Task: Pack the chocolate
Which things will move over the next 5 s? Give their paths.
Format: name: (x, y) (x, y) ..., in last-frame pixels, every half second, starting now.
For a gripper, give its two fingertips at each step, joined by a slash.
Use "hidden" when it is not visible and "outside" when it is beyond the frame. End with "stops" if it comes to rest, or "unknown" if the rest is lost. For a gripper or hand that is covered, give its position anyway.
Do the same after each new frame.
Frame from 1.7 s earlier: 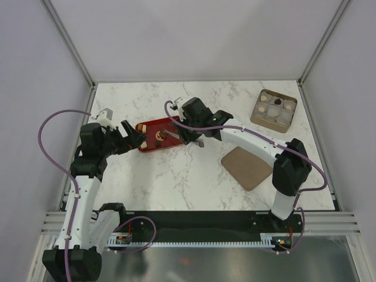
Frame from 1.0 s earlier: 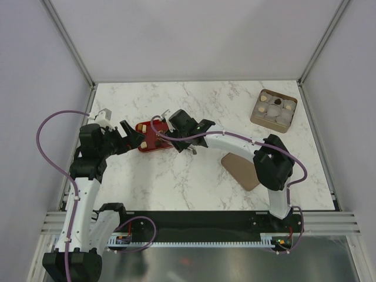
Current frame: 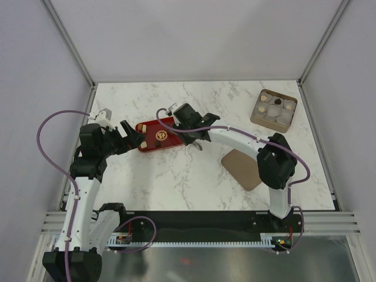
metal tongs: (185, 137) (230, 110) (271, 102) (277, 106) (280, 110) (278, 110) (277, 111) (277, 110) (259, 99) (243, 102) (225, 112)
robot's left gripper: (128, 141)/(144, 136) (129, 142)/(145, 136) (130, 142)/(146, 137) (131, 143)/(146, 137) (132, 143)/(146, 137) (132, 143)/(147, 137) (132, 143)/(147, 137) (132, 143)/(147, 137) (135, 146)/(149, 140) (137, 147)/(152, 141) (132, 145)/(148, 139)
robot's right gripper: (184, 140)/(188, 137) (229, 107)/(234, 106) (272, 105)/(277, 106) (282, 114)/(287, 115) (277, 116)/(282, 117) (274, 116)/(280, 117) (272, 119)/(279, 121) (272, 116)/(279, 118) (255, 100)/(264, 101) (240, 104)/(248, 104) (218, 115)/(226, 114)

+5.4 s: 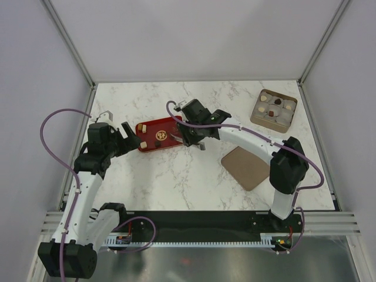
metal tongs: (187, 141) (179, 145) (173, 147) (175, 145) (177, 146) (184, 141) (216, 123) (267, 113) (284, 112) stops
dark square chocolate: (157, 144) (157, 144) (158, 143) (161, 139) (162, 137) (169, 130) (186, 114) hidden hidden hidden hidden
robot's right gripper: (185, 143)/(192, 139) (175, 147)/(182, 142) (171, 151)/(178, 145) (175, 149)/(181, 144) (177, 148)/(183, 144) (179, 147)/(184, 144) (221, 117)/(226, 116) (276, 113)/(281, 114) (281, 117)/(287, 119) stops

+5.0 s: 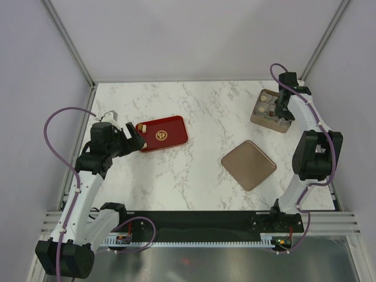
metal tongs: (283, 112) (267, 102) (209, 114) (169, 134) (160, 144) (161, 149) (162, 152) (164, 151) (184, 137) (222, 123) (261, 120)
white square chocolate: (143, 145) (143, 145) (143, 145) (143, 145) (144, 144) (144, 144) (145, 142) (148, 139) (171, 123) hidden hidden
robot's left gripper: (127, 146)/(144, 140) (127, 147)/(144, 140) (125, 144)/(142, 138) (121, 142)/(138, 136) (120, 142)/(138, 136) (120, 142)/(138, 136) (120, 142)/(138, 136) (120, 142)/(137, 136) (120, 142)/(137, 136) (120, 142)/(137, 136) (123, 142)/(141, 137)
robot's right gripper: (280, 118)/(289, 120) (267, 110)/(275, 112) (199, 117)/(207, 115) (165, 140)/(172, 136) (157, 153)/(164, 147) (160, 155)/(167, 149) (162, 156)/(168, 151) (165, 155)/(171, 151) (172, 149)/(177, 146) (240, 107)/(246, 107) (269, 117)/(275, 119)

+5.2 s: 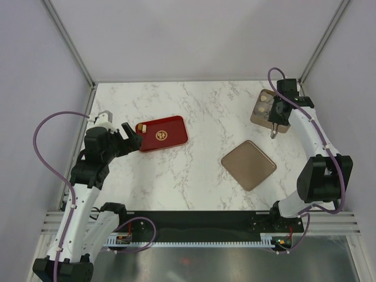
metal tongs: (275, 119) (266, 120) (265, 121) (264, 122) (238, 114) (198, 121) (165, 136) (156, 140) (157, 142) (159, 144) (188, 131)
white rectangular chocolate: (145, 129) (145, 129) (145, 129) (145, 129) (145, 129) (145, 129) (145, 129) (145, 129) (145, 128) (148, 129) (180, 115)
robot's right gripper: (272, 122)/(277, 123) (263, 124)/(269, 125) (260, 125)/(267, 127) (260, 125)/(268, 127) (248, 112)/(257, 113) (188, 127)/(195, 125) (160, 136)/(167, 133) (155, 143)/(162, 140) (153, 145)/(161, 142) (157, 146)/(162, 144) (171, 140)/(176, 138)

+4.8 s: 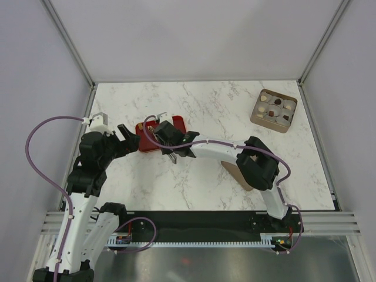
metal tongs: (162, 145) (219, 115) (266, 113) (275, 118) (276, 120) (275, 119) (265, 115) (226, 119) (187, 123) (165, 130) (155, 138)
white rectangular chocolate: (151, 129) (214, 97) hidden hidden hidden hidden hidden hidden (273, 120) stops
robot's right gripper: (162, 147)/(166, 146) (209, 114)/(214, 114) (270, 118)/(274, 120) (271, 125)/(276, 126) (272, 126)/(278, 128) (270, 126)/(277, 129) (268, 115)/(275, 118) (215, 116)/(222, 116) (178, 127)/(185, 126) (163, 133)/(169, 131) (155, 140)/(162, 137)

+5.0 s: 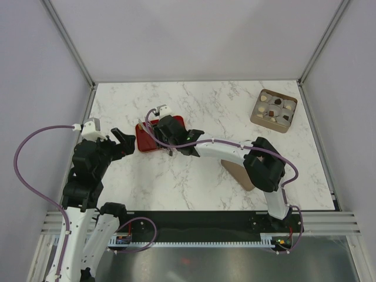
metal tongs: (155, 137) (155, 141) (155, 141) (167, 135) (199, 120) (256, 113) (281, 118) (287, 122) (287, 123) (286, 121) (266, 113)
caramel rectangular chocolate: (140, 126) (140, 126) (141, 126) (156, 120) (191, 103) hidden hidden hidden hidden hidden hidden
robot's left gripper: (115, 141)/(133, 135) (115, 141)/(133, 135) (115, 141)/(133, 135) (115, 141)/(133, 135) (116, 141)/(135, 136) (128, 144)/(145, 140) stops
robot's right gripper: (155, 140)/(162, 137) (154, 145)/(161, 141) (153, 144)/(159, 141) (155, 145)/(159, 142) (179, 130)/(184, 128) (254, 116)/(260, 116) (278, 127)/(283, 128) (281, 130)/(287, 133) (280, 131)/(287, 134) (280, 131)/(287, 134) (266, 118)/(274, 120)

